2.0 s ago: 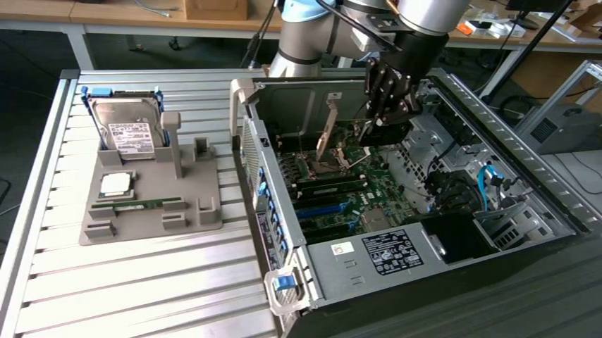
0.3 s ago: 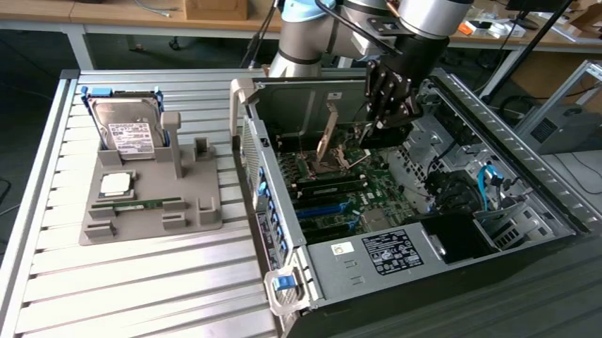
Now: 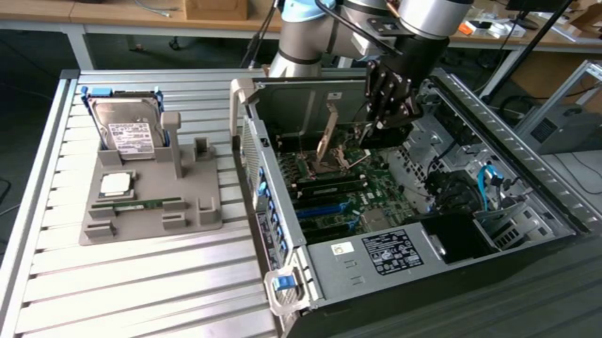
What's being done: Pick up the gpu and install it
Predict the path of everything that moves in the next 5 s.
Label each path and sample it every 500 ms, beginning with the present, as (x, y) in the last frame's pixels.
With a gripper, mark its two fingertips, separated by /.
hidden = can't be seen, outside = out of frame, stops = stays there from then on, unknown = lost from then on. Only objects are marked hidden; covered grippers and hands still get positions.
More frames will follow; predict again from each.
graphics card with metal bracket: (365, 135) (365, 136) (365, 137) (365, 137) (365, 138) (364, 139) (364, 140) (364, 141) (364, 143) stops
gripper: (369, 126)/(374, 134) (369, 128)/(374, 135) (369, 128)/(374, 135) (369, 128)/(374, 135) (369, 129)/(373, 136) (369, 130)/(373, 137) (368, 131)/(372, 138) (369, 133)/(373, 140) (369, 134)/(373, 142) stops

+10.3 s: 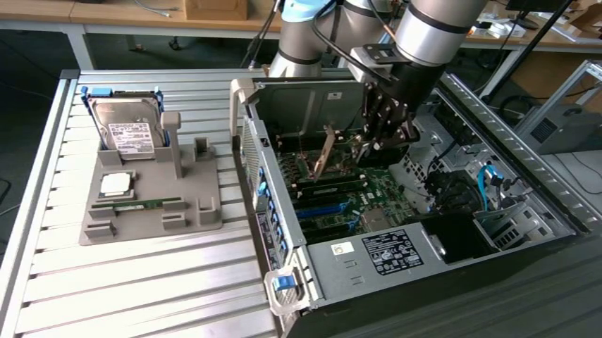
graphics card with metal bracket: (361, 156) (361, 156) (361, 157) (361, 159) (360, 161) (359, 165) stops
gripper: (367, 146)/(371, 153) (366, 147)/(371, 154) (366, 147)/(371, 155) (366, 148)/(370, 156) (366, 152)/(370, 159) (364, 155)/(368, 163) stops

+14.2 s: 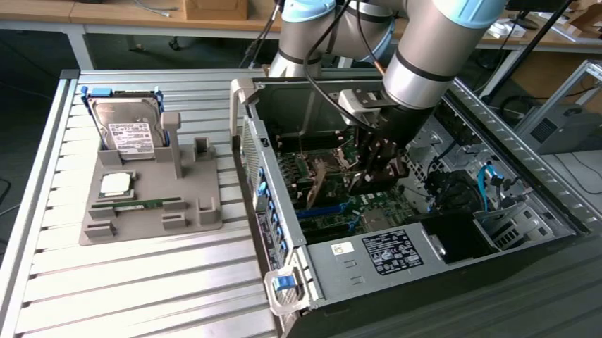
graphics card with metal bracket: (353, 186) (352, 186) (352, 186) (347, 186) (342, 187) (337, 188) (332, 190) (327, 191) (323, 193) (318, 194) (316, 195)
gripper: (359, 176)/(363, 184) (359, 176)/(363, 184) (358, 176)/(362, 184) (358, 177)/(362, 185) (353, 178)/(357, 186) (344, 180)/(348, 188) (333, 181)/(337, 189) (331, 183)/(335, 191) (329, 185)/(332, 193) (325, 186)/(329, 195) (324, 188)/(327, 197)

